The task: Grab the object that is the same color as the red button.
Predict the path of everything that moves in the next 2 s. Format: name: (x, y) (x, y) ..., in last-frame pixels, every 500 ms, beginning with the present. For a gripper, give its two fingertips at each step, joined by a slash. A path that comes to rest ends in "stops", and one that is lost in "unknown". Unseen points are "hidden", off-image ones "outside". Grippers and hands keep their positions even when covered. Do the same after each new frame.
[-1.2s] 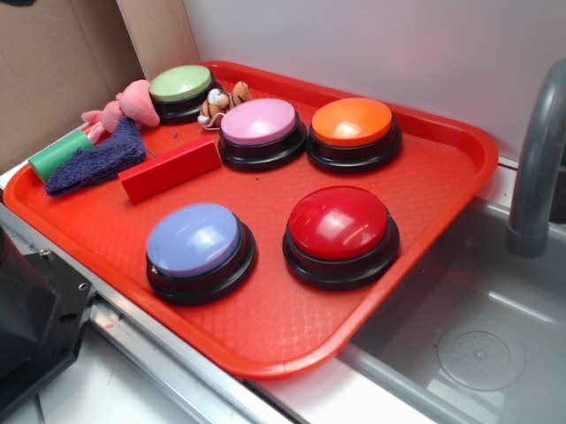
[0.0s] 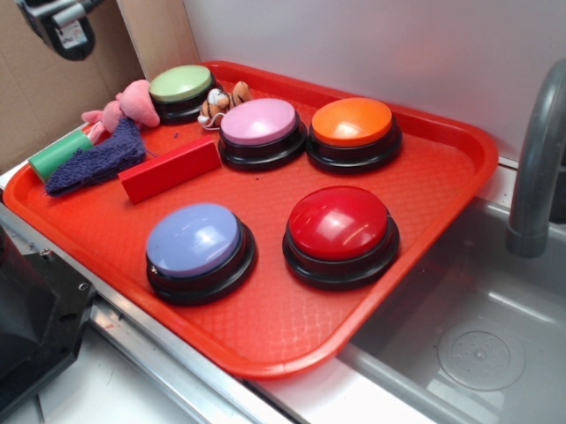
robot's right gripper: (73, 41)/(95, 55) (126, 88)/(149, 104) (159, 134)/(183, 155) (170, 162)/(197, 186) (171, 172)/(189, 186)

